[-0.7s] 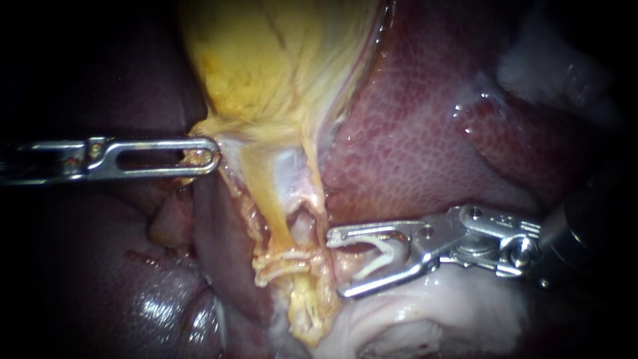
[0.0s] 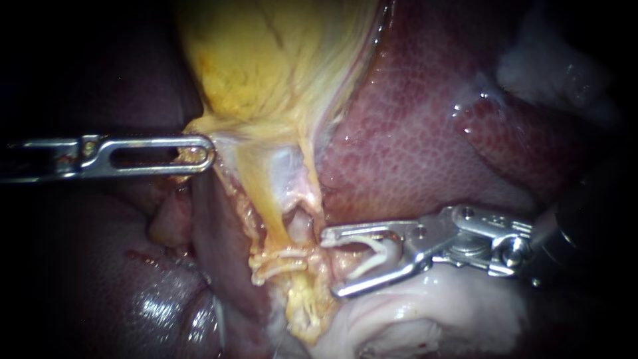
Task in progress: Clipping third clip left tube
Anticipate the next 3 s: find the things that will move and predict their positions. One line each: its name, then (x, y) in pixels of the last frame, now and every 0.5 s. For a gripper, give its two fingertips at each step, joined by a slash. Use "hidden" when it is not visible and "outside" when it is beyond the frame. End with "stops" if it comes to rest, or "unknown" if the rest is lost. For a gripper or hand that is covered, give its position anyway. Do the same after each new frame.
white surgical clip: (359, 259) (315, 245) (314, 230) (285, 250) (280, 252) (267, 237) (266, 237)
right gripper: (321, 237)/(333, 292) (282, 226)/(289, 278) (286, 212)/(287, 260) (251, 230)/(253, 284) (243, 236)/(254, 284) (231, 223)/(238, 260) (235, 234)/(237, 245)

